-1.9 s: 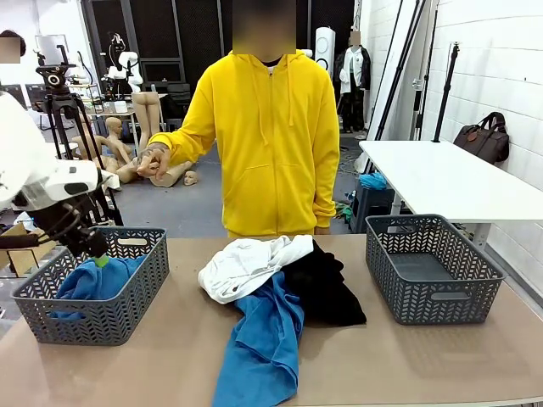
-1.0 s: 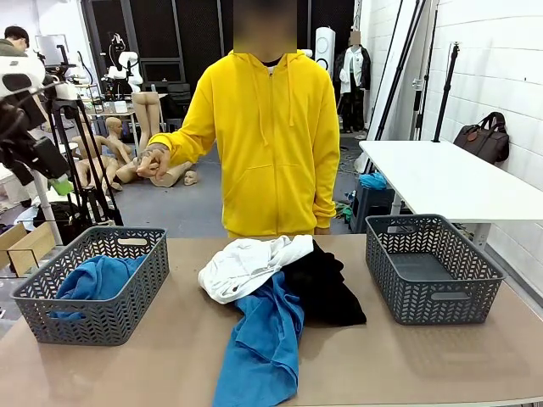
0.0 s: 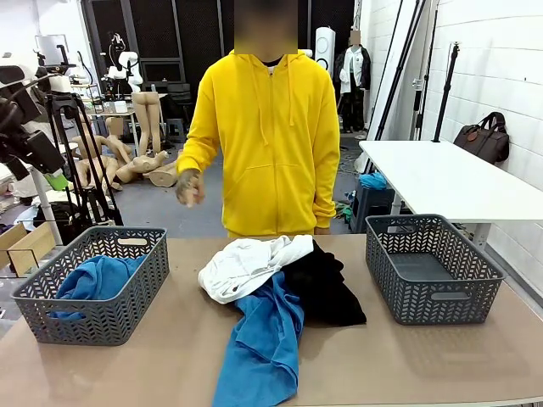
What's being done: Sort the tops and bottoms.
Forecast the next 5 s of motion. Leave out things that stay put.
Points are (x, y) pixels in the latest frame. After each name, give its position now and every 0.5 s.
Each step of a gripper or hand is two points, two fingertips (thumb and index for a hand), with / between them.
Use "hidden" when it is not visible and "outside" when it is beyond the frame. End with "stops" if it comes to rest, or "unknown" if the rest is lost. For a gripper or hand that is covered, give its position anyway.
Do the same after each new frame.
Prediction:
hand on the left: (199, 203)/(190, 206) (213, 224)/(206, 230) (224, 242)/(219, 249) stops
robot's left gripper: (58, 187)/(24, 177) outside outside outside outside stops
robot's right gripper: outside outside/(530, 124) (398, 108)/(365, 116) (332, 167)/(306, 177) (336, 154)/(309, 163) (308, 179)/(287, 186) (289, 213)/(272, 219) (277, 237)/(261, 245) (275, 244)/(260, 253) (276, 249)/(262, 259) (272, 253)/(265, 260)

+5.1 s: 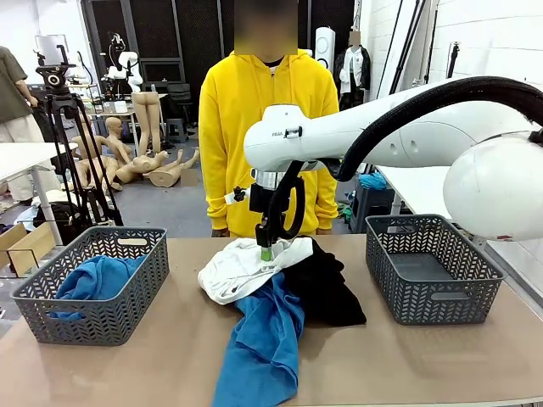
white garment: (249, 267) (254, 248) (259, 230) (264, 211) (263, 165) (263, 128) stops
hand on the left: (226, 242)/(221, 249) (226, 242)/(221, 249) (226, 242)/(221, 249) (226, 242)/(221, 249) (225, 242)/(220, 249) (219, 239)/(213, 246) (193, 224)/(185, 231) (166, 207)/(150, 210) (137, 187)/(112, 184) stops
robot's right gripper: (271, 254)/(265, 259) (268, 256)/(266, 257) (268, 234)/(267, 235) (256, 145)/(255, 146) (255, 45)/(253, 47) (255, 5)/(253, 7) stops

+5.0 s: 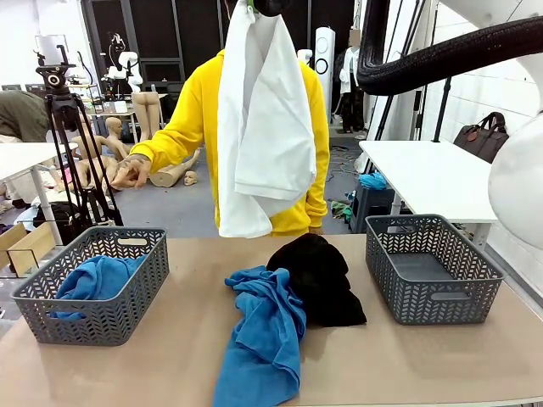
white garment: (264, 127) (224, 149) (183, 156) (152, 168) (128, 182) (136, 172) (138, 162) (106, 181) (78, 220) (89, 242) (87, 261)
hand on the left: (137, 187)/(111, 185) (142, 185)/(116, 182) (145, 183)/(120, 180) (148, 182)/(124, 179) (150, 181)/(126, 179) (151, 181)/(127, 179) (151, 181)/(127, 179) (148, 181)/(125, 179) (145, 181)/(121, 179) stops
robot's right gripper: (258, 9)/(255, 11) (221, 46)/(218, 48) (178, 43)/(175, 45) (129, 61)/(126, 63) (121, 73)/(117, 74) (122, 70)/(119, 71) (128, 57)/(124, 58) (82, 78)/(78, 79) (84, 142)/(81, 143) (111, 194)/(108, 195) (119, 252)/(117, 253)

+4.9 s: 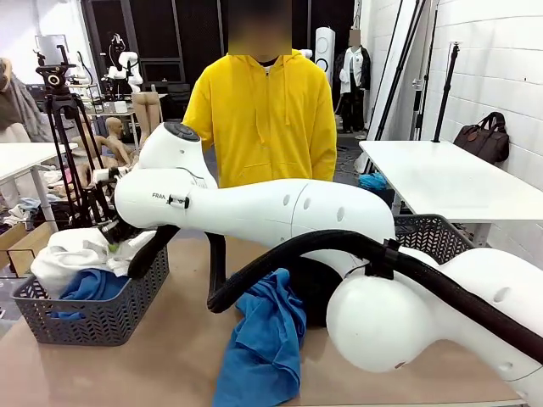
hand on the left: (143, 181)/(118, 179) (142, 182)/(118, 179) (148, 184)/(125, 182) (160, 188)/(141, 187) (169, 191)/(152, 190) (175, 193)/(159, 192) (178, 194)/(163, 194) (184, 196)/(170, 197) (193, 199)/(182, 203) (221, 239)/(214, 246) (223, 242)/(218, 248)
robot's left gripper: outside outside outside outside outside outside outside outside (0, 148)/outside (64, 167)/(29, 158) (56, 154)/(20, 147)
robot's right gripper: (117, 245)/(115, 245) (122, 275)/(120, 276) (108, 245)/(105, 246) (105, 237)/(94, 243) (113, 228)/(87, 241) (117, 220)/(87, 236) (118, 213)/(88, 228) (140, 203)/(112, 219) (247, 110)/(215, 125) (306, 68)/(263, 80) (296, 83)/(256, 96)

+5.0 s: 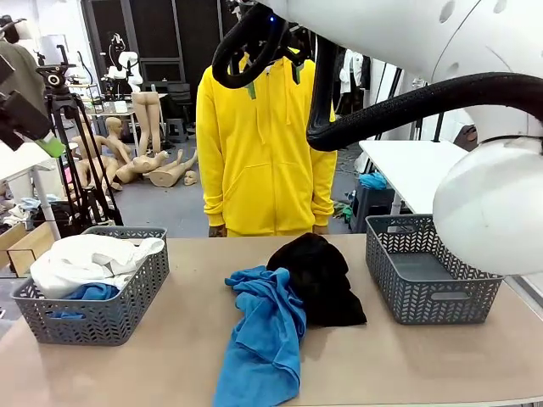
robot's left gripper: (56, 154)/(20, 147) (138, 205)/(103, 192) (185, 254)/(154, 235) (187, 250)/(156, 232) (186, 252)/(156, 233) (187, 251)/(156, 233) (204, 264)/(173, 246) (230, 318)/(199, 300) (233, 321)/(201, 305) (257, 322)/(225, 310) (266, 327)/(236, 315)
robot's right gripper: (296, 83)/(256, 96) (402, 56)/(353, 68) (495, 83)/(434, 91) (493, 108)/(432, 109) (493, 116)/(436, 116) (541, 215)/(488, 209) outside/(493, 227) stops

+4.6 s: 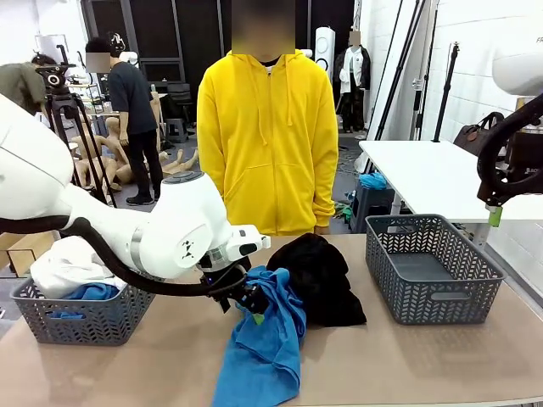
blue garment: (263, 338) (262, 340) (261, 341) (259, 341) (248, 318) (224, 265) (222, 202) (222, 185) (220, 181) (218, 176) (217, 176)
hand on the left: (224, 242)/(219, 248) (224, 242)/(219, 248) (224, 242)/(219, 248) (224, 242)/(219, 248) (224, 242)/(219, 248) (224, 242)/(219, 248) (224, 242)/(219, 248) (202, 224)/(192, 228) (174, 201)/(159, 203) (146, 178)/(126, 177) (138, 175)/(117, 173)
robot's left gripper: (259, 321)/(228, 310) (267, 331)/(239, 319) (264, 332)/(247, 324) (259, 324)/(255, 323) (248, 286)/(246, 285) (218, 207)/(216, 206) (223, 131)/(220, 129) (214, 88)/(211, 87) (218, 96)/(215, 95) stops

